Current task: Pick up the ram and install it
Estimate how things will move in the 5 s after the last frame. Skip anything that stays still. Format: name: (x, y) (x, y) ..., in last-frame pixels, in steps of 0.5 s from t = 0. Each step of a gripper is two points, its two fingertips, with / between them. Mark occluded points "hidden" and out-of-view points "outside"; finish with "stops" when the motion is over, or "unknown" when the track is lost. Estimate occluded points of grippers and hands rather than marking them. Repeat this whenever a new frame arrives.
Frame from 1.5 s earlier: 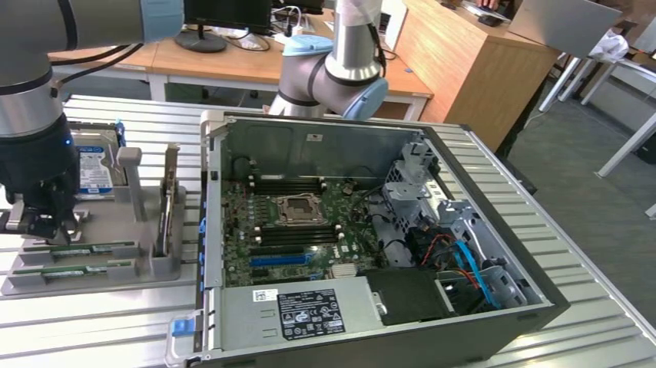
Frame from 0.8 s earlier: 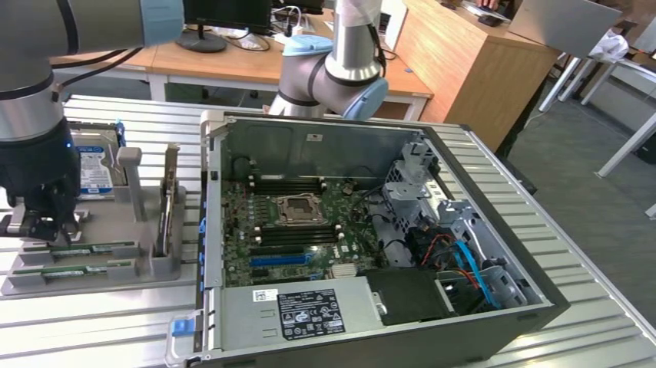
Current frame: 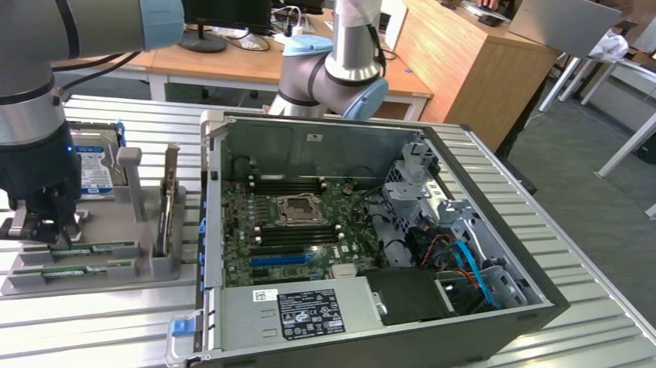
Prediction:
black robot gripper: (62, 247)/(70, 233) (62, 250)/(70, 235) (62, 252)/(71, 237) (63, 253)/(71, 239) (64, 254)/(72, 239) (64, 255)/(73, 241) (65, 256)/(74, 241) (66, 256)/(74, 242) stops

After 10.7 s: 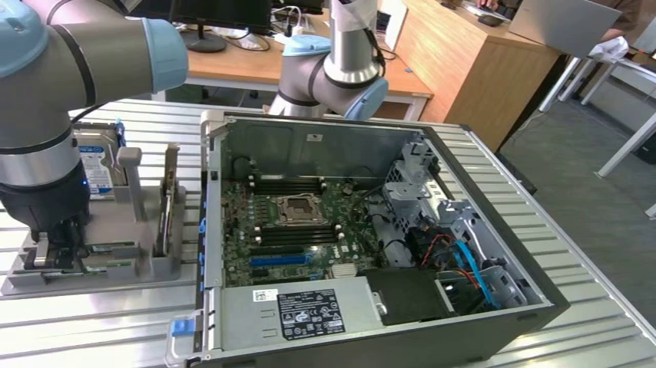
black robot gripper: (76, 273)/(83, 259) (81, 273)/(88, 258) (85, 272)/(92, 258) (87, 272)/(94, 258) stops

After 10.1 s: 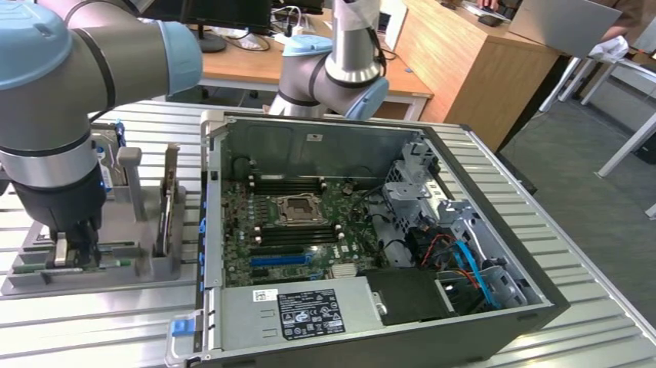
green RAM stick: (72, 268) (71, 264) (68, 260) (65, 254) (63, 248) (60, 242) (57, 235) (54, 227) (51, 218) (47, 210) (44, 202)
black robot gripper: (89, 267)/(91, 263) (87, 262)/(89, 258) (85, 258)/(87, 254) (83, 252)/(85, 248) (80, 245)/(82, 241) (77, 239)/(79, 235) (74, 233)/(76, 228) (72, 225)/(74, 221) (68, 216)/(70, 212) (65, 208)/(67, 204) (62, 200)/(64, 196)

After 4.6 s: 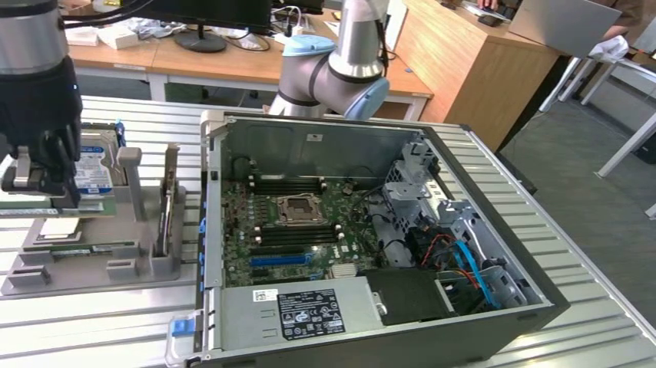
green RAM stick: (46, 209) (44, 201) (41, 193) (38, 187) (36, 179) (34, 172) (32, 165) (30, 158) stops
black robot gripper: (65, 206)/(67, 202) (61, 199)/(63, 195) (58, 191)/(60, 187) (56, 184)/(58, 180) (53, 177)/(55, 173) (50, 170)/(52, 166) (47, 162)/(49, 158) (44, 155)/(46, 151) stops

